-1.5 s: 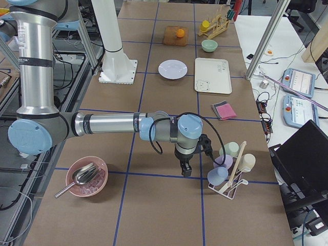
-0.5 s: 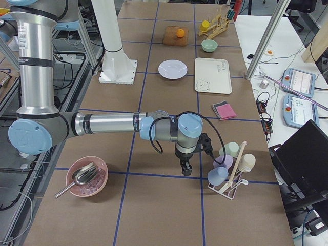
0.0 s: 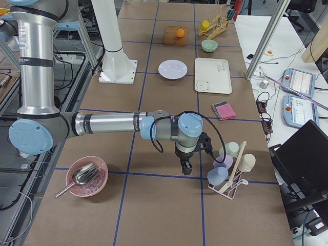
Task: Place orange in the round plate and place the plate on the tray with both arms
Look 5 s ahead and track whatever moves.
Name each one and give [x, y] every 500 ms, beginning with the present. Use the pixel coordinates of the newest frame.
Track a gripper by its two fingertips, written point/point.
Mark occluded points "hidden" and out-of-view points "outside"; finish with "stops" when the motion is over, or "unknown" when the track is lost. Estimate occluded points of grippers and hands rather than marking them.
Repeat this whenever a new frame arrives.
robot's left gripper: outside/[187, 3] outside/[187, 3] outside/[188, 3] outside/[188, 3] [191, 11]/[187, 15] [188, 25]/[185, 30] [185, 29]/[181, 34] [184, 30]/[180, 35] stops
robot's right gripper: [178, 154]/[184, 171] [178, 151]/[184, 168] [178, 151]/[184, 167] [177, 149]/[183, 166] [177, 144]/[184, 160] [176, 140]/[183, 156] [175, 138]/[182, 153] stops

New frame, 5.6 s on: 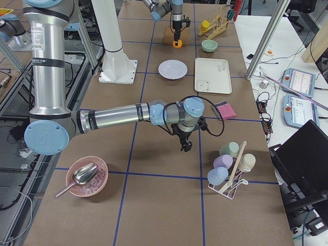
orange: [177, 44] [172, 56] [172, 66] [171, 69] stops
robot's left gripper: [180, 43]/[178, 46] [174, 55]/[172, 60] [174, 65]/[173, 71] [173, 68]/[171, 74] [174, 67]/[172, 74] [176, 61]/[173, 68] [181, 52]/[179, 58] [185, 47]/[182, 53] [187, 42]/[185, 49] [190, 38]/[187, 44] [190, 36]/[188, 43]
robot's right gripper: [174, 135]/[182, 149] [174, 134]/[182, 147] [174, 133]/[182, 147] [174, 133]/[182, 147] [176, 132]/[184, 145] [179, 125]/[186, 138] [182, 113]/[186, 126] [181, 101]/[182, 114] [176, 89]/[176, 102] [174, 78]/[172, 90] [172, 73]/[168, 84]

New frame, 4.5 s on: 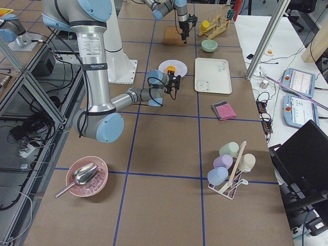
orange: [171, 71] [171, 71] [171, 71] [171, 71] [171, 71] [171, 71] [171, 71] [171, 70] [172, 69] [177, 63] [194, 56]
white round plate: [173, 69] [173, 69] [173, 69] [173, 69] [173, 69] [173, 69] [173, 69] [173, 69] [173, 68] [178, 63] [193, 58]
robot's right gripper: [174, 77]/[172, 89] [171, 72]/[168, 84] [169, 71]/[166, 82] [169, 72]/[167, 81] [171, 72]/[169, 80] [172, 73]/[169, 80] [170, 74]/[168, 81] [170, 73]/[168, 80] [170, 74]/[169, 77] [172, 69]/[172, 69] [188, 62]/[188, 63]

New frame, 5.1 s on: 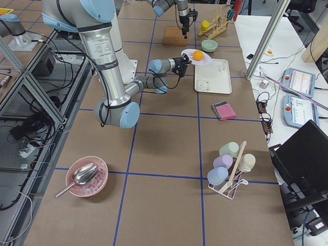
orange: [198, 55] [213, 62] [218, 66] [216, 67] [215, 69] stops
white round plate: [196, 57] [210, 63] [215, 67] [214, 69] [213, 71] stops
robot's left gripper: [190, 33]/[187, 39] [190, 31]/[188, 37] [190, 30]/[188, 36] [192, 28]/[189, 34] [199, 15]/[195, 21] [206, 1]/[200, 6] outside/[199, 3] outside/[199, 3] outside outside outside
robot's right gripper: [191, 62]/[191, 63] [205, 67]/[205, 67] [208, 70]/[208, 70] [206, 70]/[204, 74] [201, 68]/[196, 78] [202, 80]/[200, 93] [207, 102]/[211, 115] [205, 116]/[214, 127] [186, 133]/[197, 146] [177, 139]/[187, 154] [173, 142]/[182, 158]

